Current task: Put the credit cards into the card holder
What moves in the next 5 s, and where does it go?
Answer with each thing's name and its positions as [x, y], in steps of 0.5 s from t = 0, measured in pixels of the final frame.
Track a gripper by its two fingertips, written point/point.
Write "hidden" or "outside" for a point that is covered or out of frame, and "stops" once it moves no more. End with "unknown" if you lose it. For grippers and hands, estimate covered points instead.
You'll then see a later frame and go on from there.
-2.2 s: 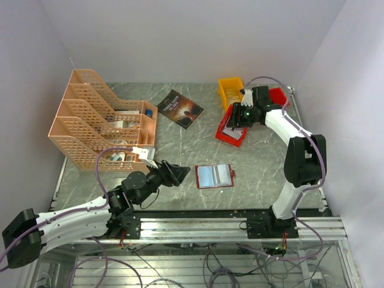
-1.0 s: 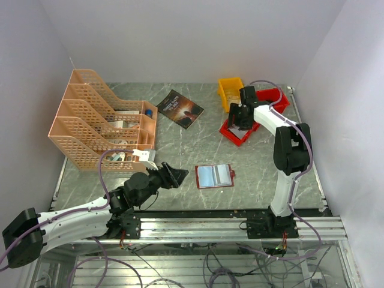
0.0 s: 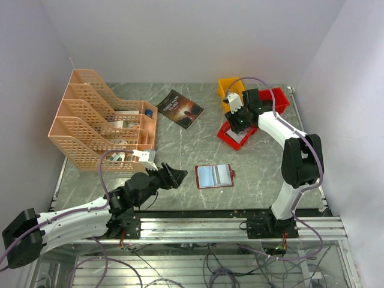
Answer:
silver credit card: [237, 133] [237, 133] [237, 133] [236, 133] [236, 133] [236, 133] [236, 133] [237, 132] [237, 131] [239, 128] [242, 124]
robot's right gripper: [232, 130]/[237, 126] [231, 131]/[237, 125] [232, 133]/[238, 126] [235, 130]/[239, 126] [234, 130]/[239, 125] [234, 131]/[239, 125] [234, 130]/[240, 124] [236, 130]/[241, 125] [240, 123]/[243, 119] [243, 120]/[246, 118] [247, 121]/[248, 120]

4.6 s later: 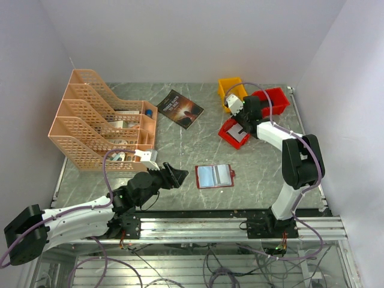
silver credit card: [239, 128] hidden hidden [235, 116] [220, 144] [211, 169] [216, 180] [217, 178] [218, 177] [219, 176] [210, 174]
robot's left gripper: [176, 170]/[187, 171] [176, 171]/[187, 171] [176, 170]/[187, 170] [176, 167]/[188, 168] [183, 163]/[195, 168] [191, 167]/[200, 177] [204, 176]/[211, 194] [213, 175]/[217, 184] [217, 178]/[217, 179] [218, 179]/[218, 179] [205, 178]/[205, 178]
robot's right gripper: [244, 120]/[246, 117] [247, 122]/[248, 122] [249, 113]/[250, 113] [237, 117]/[238, 116] [225, 148]/[225, 147] [217, 168]/[216, 168] [222, 181]/[222, 180] [221, 176]/[221, 176] [221, 176]/[221, 175] [222, 177]/[221, 175] [218, 171]/[214, 160]

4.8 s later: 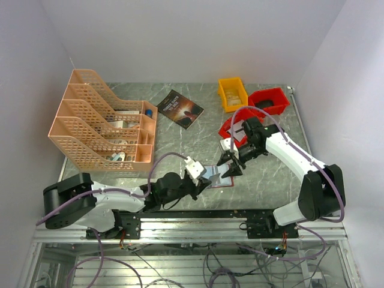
silver credit card: [214, 178] [205, 170] stops
robot's left gripper: [211, 181]/[211, 181] [197, 168]/[197, 168] [201, 168]/[201, 168] [202, 169]/[202, 169] [197, 159]/[201, 162] [201, 164]/[203, 167] [192, 160]/[195, 164] [193, 164]/[197, 167] [198, 165]/[200, 166] [199, 162]/[200, 163] [201, 164]/[201, 164]
robot's right gripper: [221, 177]/[217, 166] [215, 171]/[212, 163] [210, 171]/[207, 166] [206, 174]/[206, 174] stops

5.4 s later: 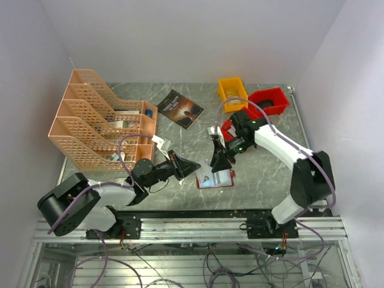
robot's left gripper: [200, 165]/[200, 165] [202, 168]/[202, 168] [205, 171]/[205, 171] stops
robot's right gripper: [212, 171]/[211, 166] [229, 183]/[228, 181] [229, 189]/[228, 189] stops

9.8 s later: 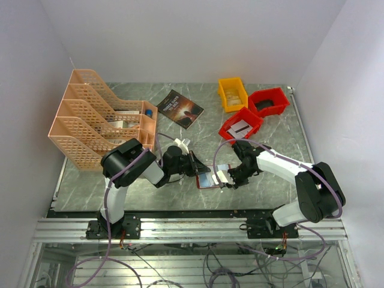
robot's right gripper: [230, 187]/[230, 187] [230, 187]/[230, 187] [230, 187]/[230, 187] [224, 185]/[223, 184] [202, 178]/[202, 178] [204, 177]/[204, 176] [206, 176]/[206, 176] [209, 175]/[209, 175] [212, 174]/[212, 174] [215, 174]/[215, 173] [217, 173]/[216, 172]

